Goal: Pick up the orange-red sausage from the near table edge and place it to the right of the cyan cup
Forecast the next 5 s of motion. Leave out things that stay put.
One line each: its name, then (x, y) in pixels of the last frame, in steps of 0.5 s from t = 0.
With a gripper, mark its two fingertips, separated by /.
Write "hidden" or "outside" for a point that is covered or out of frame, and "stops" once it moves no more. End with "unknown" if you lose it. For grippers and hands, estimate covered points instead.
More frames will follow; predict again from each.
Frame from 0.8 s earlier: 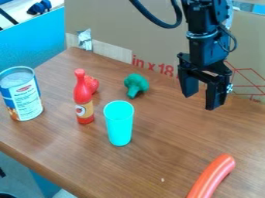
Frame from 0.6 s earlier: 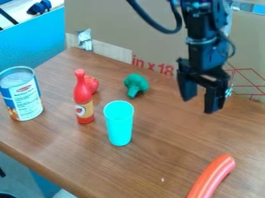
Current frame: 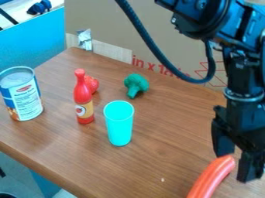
orange-red sausage: (209, 180) (209, 180) (208, 180) (207, 180) (203, 180) (198, 180) (208, 157) (227, 126) (217, 121) (208, 117) (198, 112)
black robot gripper: (224, 155)/(246, 180) (219, 157)/(240, 183) (210, 161)/(230, 188) (195, 165)/(216, 195) (195, 170)/(212, 192) (193, 174)/(210, 192) (205, 150)/(221, 167) (222, 120)/(238, 135) (212, 117)/(228, 130) (202, 114)/(218, 125) (192, 111)/(207, 120)

